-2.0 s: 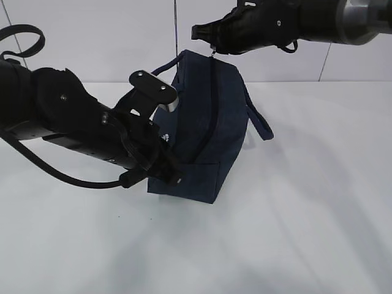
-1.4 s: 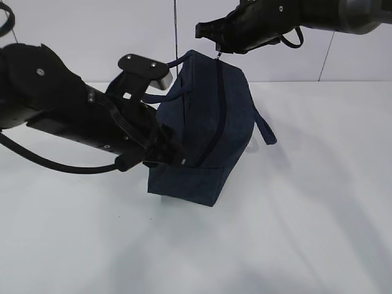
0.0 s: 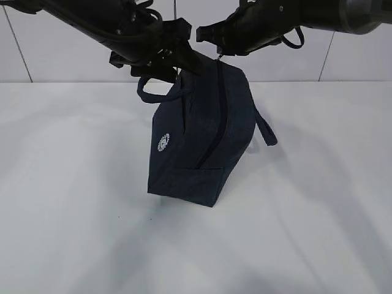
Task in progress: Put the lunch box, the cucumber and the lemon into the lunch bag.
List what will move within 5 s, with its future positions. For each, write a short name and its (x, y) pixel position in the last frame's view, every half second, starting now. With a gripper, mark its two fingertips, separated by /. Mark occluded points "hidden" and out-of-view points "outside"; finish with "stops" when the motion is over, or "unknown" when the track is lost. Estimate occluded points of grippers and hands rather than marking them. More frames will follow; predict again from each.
dark blue lunch bag: (201, 130) (198, 132) (196, 138) (194, 146) (192, 150) (190, 149) (188, 149) (185, 150) (179, 154) (176, 156) (174, 157)
robot's left gripper: (182, 79)/(203, 72) (196, 97)/(199, 96) (190, 115)/(190, 115) (186, 121)/(187, 121) (180, 125)/(180, 125) (173, 126)/(182, 127) (179, 97)/(194, 97) (187, 104)/(187, 104) (182, 109)/(182, 109) (181, 109)/(181, 109) (176, 112)/(176, 112)
robot's right gripper: (231, 48)/(232, 48) (231, 50)/(232, 50) (232, 52)/(232, 52) (229, 70)/(230, 70) (224, 77)/(225, 77) (223, 61)/(224, 61) (220, 63)/(221, 63) (219, 63)/(220, 63) (220, 83)/(221, 83) (217, 92)/(217, 92) (216, 89)/(216, 89)

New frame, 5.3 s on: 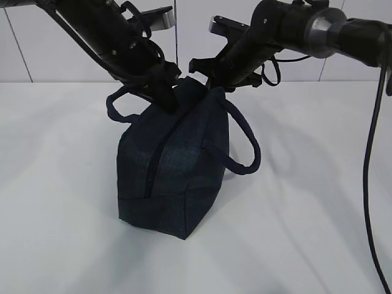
robot's left gripper: (176, 113)/(176, 113) (175, 113)/(176, 113) (166, 115)/(167, 115) (147, 113)/(164, 116) (121, 89)/(138, 92) (69, 52)/(89, 56) (3, 57)/(18, 59) outside outside stops
robot's right gripper: (216, 91)/(217, 91) (216, 95)/(217, 95) (215, 84)/(230, 85) (230, 45)/(248, 44) (244, 13)/(265, 13) (315, 19)/(342, 17) outside outside stops

